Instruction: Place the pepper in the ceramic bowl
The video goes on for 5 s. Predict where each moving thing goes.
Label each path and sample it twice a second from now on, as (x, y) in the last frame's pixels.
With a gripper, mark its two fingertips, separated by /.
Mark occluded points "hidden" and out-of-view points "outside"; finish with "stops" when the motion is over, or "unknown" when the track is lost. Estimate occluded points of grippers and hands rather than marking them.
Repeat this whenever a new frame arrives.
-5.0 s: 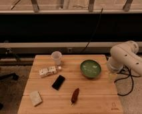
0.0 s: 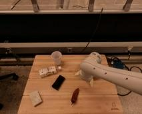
robot's right gripper: (90, 86)/(75, 77) (88, 87)/(73, 80) (87, 88)/(72, 82) (86, 89)/(71, 84) (85, 89)/(70, 85) (84, 90)/(69, 86) (84, 90)/(69, 87) (85, 95)/(70, 91) (84, 97)/(71, 93) (79, 97)/(75, 96) (78, 95)/(77, 95)

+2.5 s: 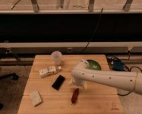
dark red pepper: (75, 96) (75, 96) (75, 96) (76, 97) (77, 97) (78, 96) (79, 94) (81, 90) (84, 84) (86, 78) (87, 74)
robot's right gripper: (84, 90)/(69, 86) (84, 90)/(69, 87) (85, 95)/(70, 91) (84, 97)/(71, 93) (79, 97)/(75, 96) (78, 95)/(77, 95) (78, 94)/(77, 93) (79, 91)/(78, 91) (82, 85)/(81, 85) (86, 80)/(85, 79) (87, 75)/(86, 74)

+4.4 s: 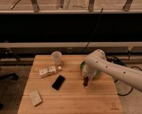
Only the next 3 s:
dark red pepper: (86, 79) (87, 74) (88, 71) (90, 68) (90, 68) (90, 67) (91, 66)
robot's right gripper: (85, 80)/(85, 80) (86, 76)/(85, 75) (87, 72)/(87, 72) (89, 70)/(88, 69) (91, 70)/(88, 68) (93, 70)/(86, 67) (93, 70)/(86, 67)

